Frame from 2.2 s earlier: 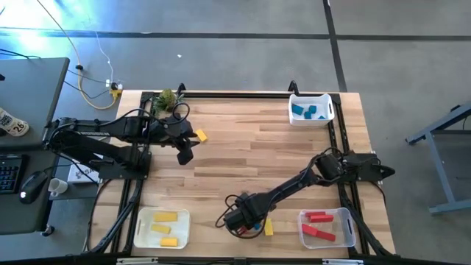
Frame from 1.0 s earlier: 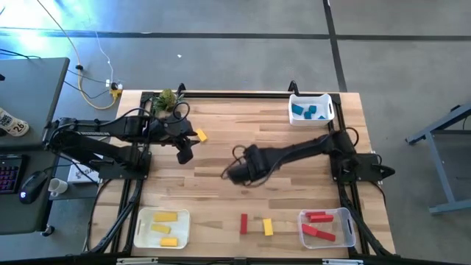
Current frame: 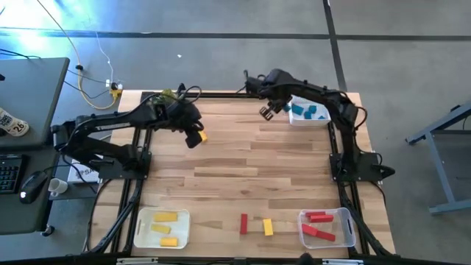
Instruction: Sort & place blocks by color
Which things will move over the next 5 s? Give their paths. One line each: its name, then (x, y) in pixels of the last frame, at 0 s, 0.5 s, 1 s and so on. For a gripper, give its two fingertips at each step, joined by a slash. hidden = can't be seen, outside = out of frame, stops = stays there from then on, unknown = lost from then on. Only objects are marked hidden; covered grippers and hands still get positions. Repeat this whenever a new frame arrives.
blue block: (285, 107) (291, 102) (296, 99) (304, 101) (307, 103) (307, 105) (307, 108) stops
robot's left gripper: (198, 123)/(200, 129) (199, 123)/(202, 128) (197, 125)/(201, 128) (197, 125)/(201, 128) (197, 124)/(201, 127) (197, 124)/(200, 128) (200, 122)/(199, 128) (205, 115)/(204, 121) (207, 119)/(205, 124) (212, 123)/(210, 129) (206, 129)/(203, 134)
robot's right gripper: (280, 107)/(284, 103) (287, 102)/(291, 99) (292, 98)/(296, 96) (297, 98)/(301, 96) (306, 106)/(310, 103) (304, 108)/(311, 102) (303, 109)/(310, 103) (302, 110)/(309, 105) (302, 110)/(309, 105) (301, 111)/(308, 106) (299, 113)/(306, 108)

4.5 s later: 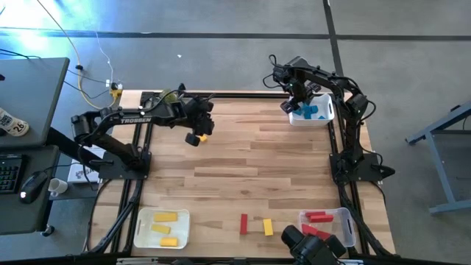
yellow block: (201, 135) hidden hidden hidden hidden hidden hidden hidden hidden hidden (209, 154)
robot's left gripper: (212, 123)/(210, 129) (206, 129)/(203, 134) (203, 135)/(200, 139) (204, 132)/(200, 136) (206, 135)/(202, 139) (212, 155)/(210, 158) (218, 156)/(212, 161) (218, 151)/(213, 157) (220, 149)/(216, 155) (217, 152)/(214, 157) (212, 148)/(211, 152)
robot's right gripper: (301, 111)/(308, 106) (299, 113)/(306, 108) (296, 115)/(302, 109) (295, 115)/(302, 109) (295, 115)/(301, 109) (292, 117)/(299, 112) (289, 120)/(296, 115) (287, 123)/(293, 117) (284, 122)/(290, 116) stops

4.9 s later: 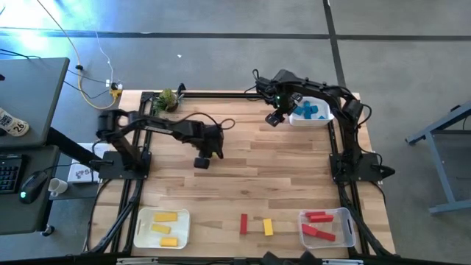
yellow block: (213, 153) (193, 159) (175, 168) (163, 192) (163, 207) (167, 217) (171, 223) stops
robot's left gripper: (213, 150)/(212, 154) (197, 147)/(197, 151) (172, 168)/(171, 172) (161, 192)/(159, 196) (160, 209)/(158, 213) (163, 211)/(158, 221) (164, 210)/(161, 218) (172, 203)/(168, 212) (182, 191)/(179, 200) (191, 173)/(190, 182) (193, 167)/(193, 176)
robot's right gripper: (283, 123)/(289, 117) (276, 128)/(282, 122) (263, 151)/(271, 146) (255, 180)/(263, 175) (256, 200)/(265, 196) (260, 216)/(270, 213) (262, 226)/(272, 225) (264, 231)/(274, 229) (264, 232)/(273, 230) (262, 231)/(267, 229) (257, 222)/(262, 220)

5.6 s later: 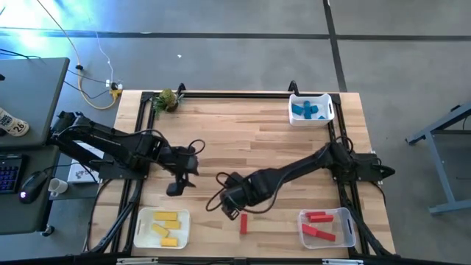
yellow block: hidden hidden hidden (212, 179) (211, 181) (194, 194) (161, 219) (161, 229) (176, 233) stops
robot's left gripper: (198, 175)/(195, 186) (211, 177)/(207, 188) (213, 174)/(210, 185) (213, 175)/(210, 183) (212, 176)/(211, 182) (194, 190)/(192, 195) (161, 213)/(158, 218) (150, 219)/(147, 228) (160, 223)/(158, 230) (177, 220)/(175, 226) (181, 216)/(180, 221)
robot's right gripper: (237, 200)/(241, 196) (223, 190)/(225, 185) (219, 187)/(220, 182) (216, 184)/(217, 179) (216, 185)/(217, 178) (220, 190)/(222, 180) (228, 197)/(225, 187) (236, 206)/(228, 199) (243, 214)/(234, 209) (247, 218)/(238, 214) (247, 223)/(238, 220)

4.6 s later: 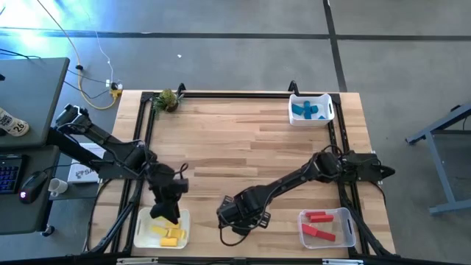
red block: hidden hidden hidden hidden hidden hidden (277, 210) hidden (311, 225) stops
robot's left gripper: (178, 219)/(177, 224) (181, 216)/(180, 221) (181, 216)/(179, 221) (182, 215)/(180, 221) (188, 210)/(186, 217) (192, 206)/(190, 213) (192, 206)/(190, 213) (200, 201)/(197, 208) (212, 187)/(209, 195) (221, 159)/(218, 167) (208, 133)/(205, 142)
robot's right gripper: (247, 218)/(238, 214) (247, 224)/(237, 221) (248, 225)/(239, 221) (246, 224)/(243, 222) (247, 225)/(247, 221) (266, 219)/(266, 216) (282, 210)/(283, 207) (314, 213)/(315, 210) (317, 228)/(320, 223) (318, 234)/(323, 223) (300, 210)/(304, 198)

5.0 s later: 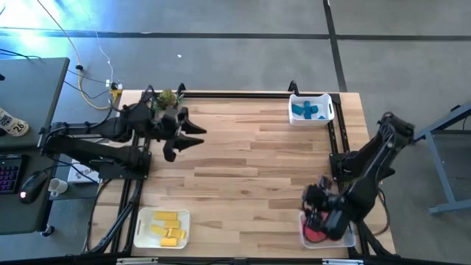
robot's left gripper: (208, 133)/(205, 142) (188, 125)/(186, 134) (178, 132)/(177, 140) (186, 139)/(185, 147) (188, 140)/(187, 146) stops
robot's right gripper: (300, 210)/(304, 198) (293, 173)/(294, 160) (274, 160)/(276, 148) (273, 144)/(277, 133) (288, 143)/(291, 135) (300, 143)/(302, 135) (296, 154)/(296, 145) stops

